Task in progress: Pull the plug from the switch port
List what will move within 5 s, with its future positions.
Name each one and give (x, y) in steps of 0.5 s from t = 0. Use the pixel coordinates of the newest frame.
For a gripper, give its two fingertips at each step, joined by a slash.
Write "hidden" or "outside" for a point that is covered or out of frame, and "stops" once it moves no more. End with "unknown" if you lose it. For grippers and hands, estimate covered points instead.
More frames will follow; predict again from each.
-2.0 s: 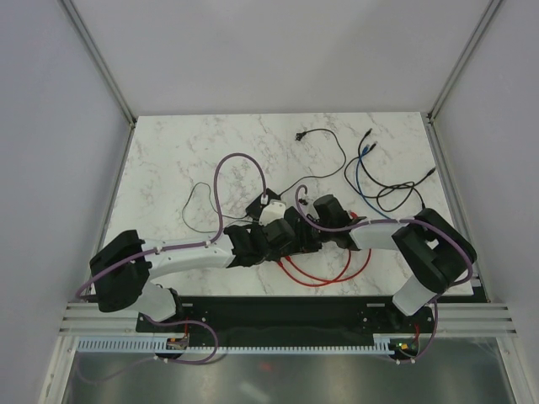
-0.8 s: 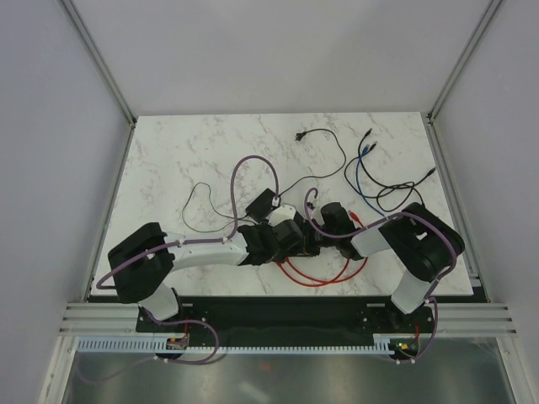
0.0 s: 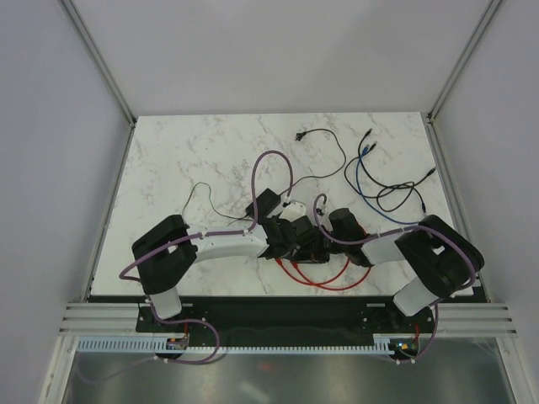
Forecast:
red ethernet cable: (342, 262) (345, 232) (351, 206) (368, 199) (374, 199) stops
robot's left gripper: (271, 244)/(283, 248) (257, 247)/(269, 250) (260, 247)/(272, 249) (260, 247)/(272, 250) (261, 246)/(273, 249) (260, 246)/(272, 248) (252, 244)/(265, 246) stops
robot's right gripper: (293, 260)/(293, 260) (300, 221)/(301, 221) (326, 154)/(326, 155) (356, 141)/(356, 142) (361, 143)/(367, 147) (363, 162)/(375, 168) (313, 228)/(318, 229) (283, 256)/(290, 256) (277, 255)/(283, 256) (275, 256)/(279, 256) (274, 257)/(278, 257)

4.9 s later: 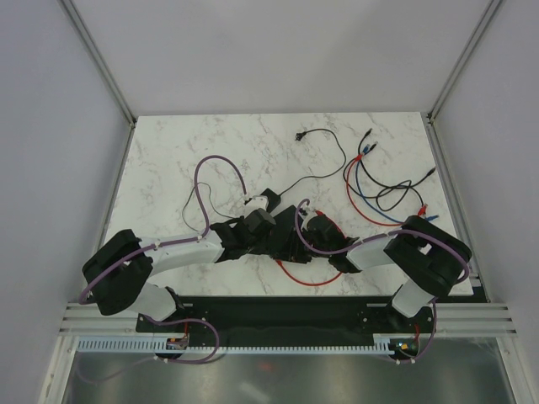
red ethernet cable: (321, 255) (319, 256) (318, 257) (322, 258) (327, 263) (341, 248) (356, 226) (372, 204) (378, 200) stops
robot's right gripper: (274, 257)/(278, 257) (275, 257)/(275, 257) (275, 258)/(275, 258) (279, 257)/(279, 257) (287, 264)/(287, 264) (295, 249)/(295, 249) (316, 191)/(316, 191) (362, 150)/(362, 150) (361, 162)/(361, 162) (358, 155)/(369, 163) (334, 192)/(348, 195)

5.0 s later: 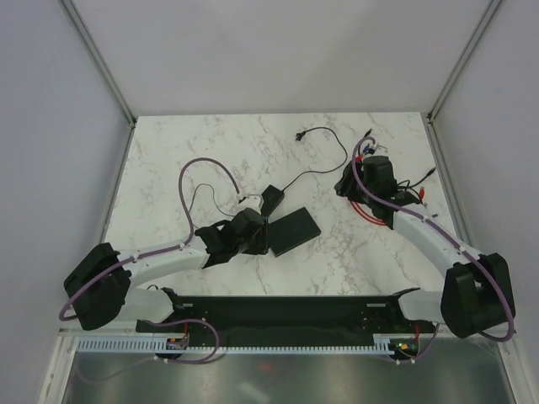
robot's left gripper: (258, 242)/(269, 243) (254, 221)/(264, 221) (258, 220)/(269, 220) (265, 224)/(274, 224) (271, 233)/(281, 234) (281, 246)/(290, 248) (270, 242)/(279, 242) (265, 248)/(272, 241) (269, 248)/(275, 239) (276, 245)/(280, 238) (278, 243)/(279, 241)
robot's right gripper: (337, 186)/(350, 190) (317, 238)/(329, 240) (306, 237)/(318, 240) (303, 232)/(315, 236) (301, 220)/(314, 223) (303, 214)/(316, 216) (305, 216)/(319, 215) (292, 227)/(303, 226) (292, 225)/(301, 224) (291, 222)/(300, 221) (289, 221)/(297, 221)

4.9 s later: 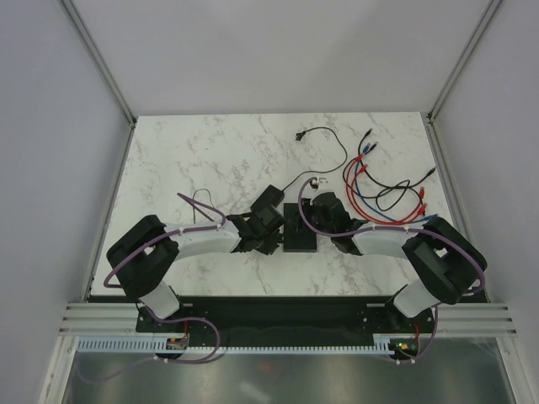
robot's left gripper: (277, 244)/(279, 241) (277, 244)/(279, 240) (277, 243)/(278, 241) (277, 242)/(277, 241) (276, 243)/(276, 242) (273, 245)/(273, 244) (273, 244)/(274, 244) (274, 245)/(274, 244) (273, 245)/(274, 244) (269, 246)/(269, 246) (260, 245)/(260, 245)
robot's right gripper: (289, 221)/(298, 221) (285, 220)/(294, 219) (284, 219)/(293, 218) (285, 218)/(292, 218) (290, 213)/(291, 214) (286, 212)/(288, 212) (282, 230)/(294, 227) (281, 231)/(296, 227) stops

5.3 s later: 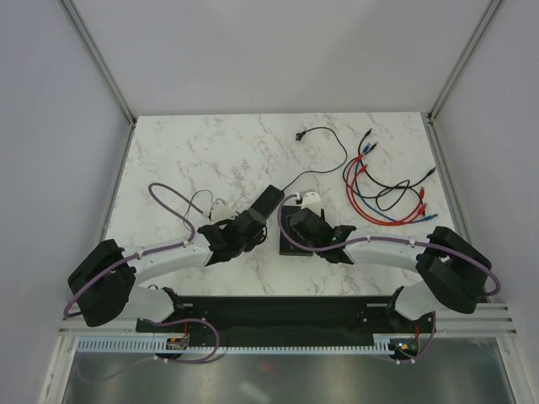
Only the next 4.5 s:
robot's left gripper: (260, 232)/(260, 232) (265, 205)/(265, 205) (275, 201)/(275, 201) (267, 202)/(278, 206) (255, 202)/(273, 209) (253, 227)/(268, 235) (250, 229)/(264, 236) (258, 227)/(258, 227) (297, 162)/(297, 162) (290, 165)/(300, 168)
robot's right gripper: (292, 236)/(309, 232) (304, 240)/(321, 237) stops

